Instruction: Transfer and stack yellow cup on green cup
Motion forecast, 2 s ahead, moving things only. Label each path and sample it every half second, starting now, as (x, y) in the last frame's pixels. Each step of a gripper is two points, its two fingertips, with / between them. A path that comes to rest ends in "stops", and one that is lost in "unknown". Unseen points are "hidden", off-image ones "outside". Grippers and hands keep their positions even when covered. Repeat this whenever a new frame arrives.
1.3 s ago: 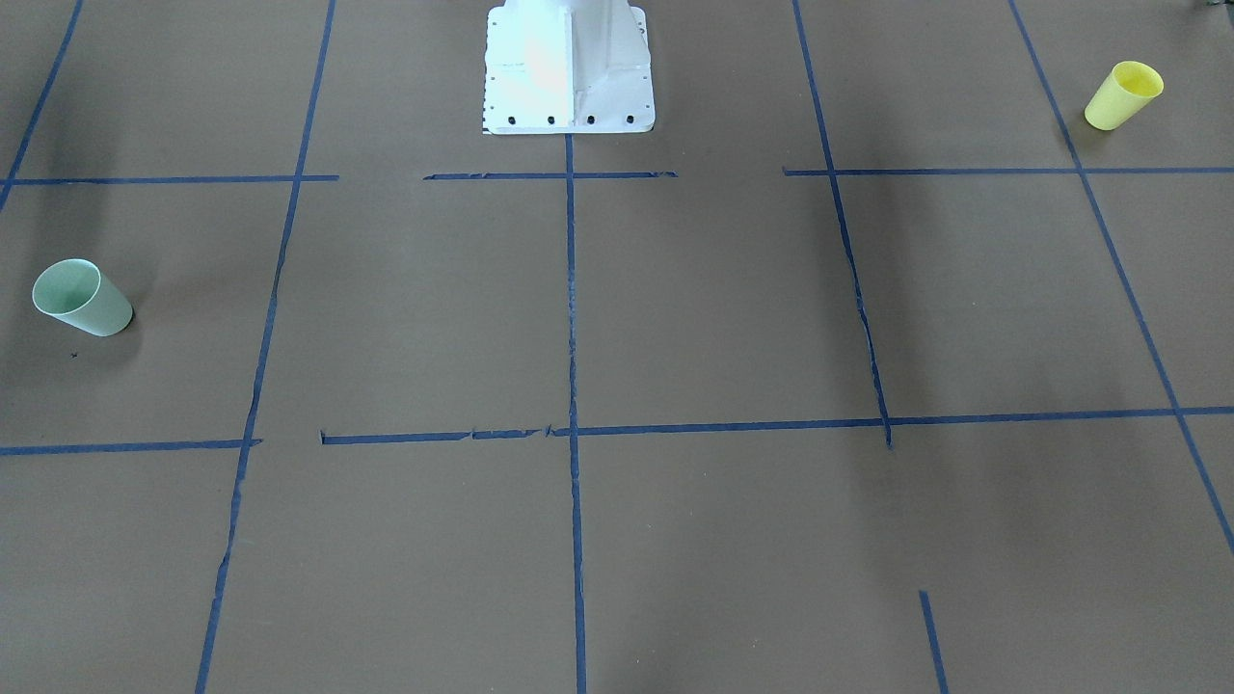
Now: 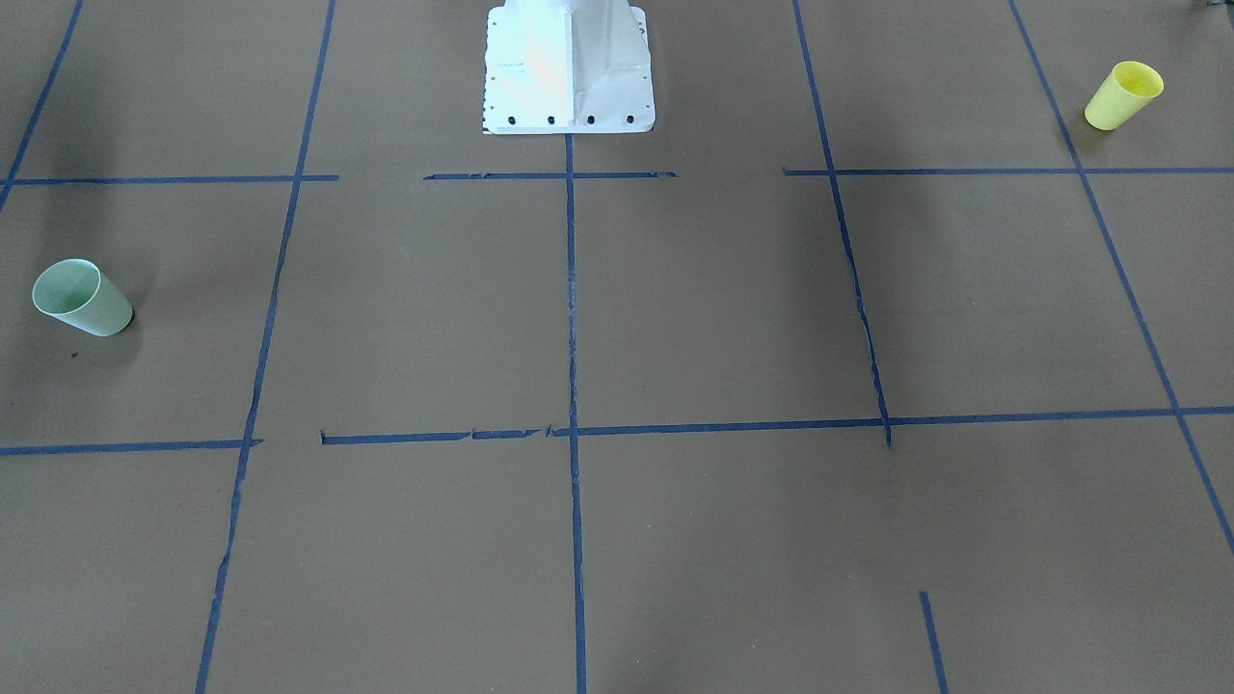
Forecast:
black robot gripper: outside outside outside (1149, 200)/(1206, 166) (1185, 192)/(1221, 146)

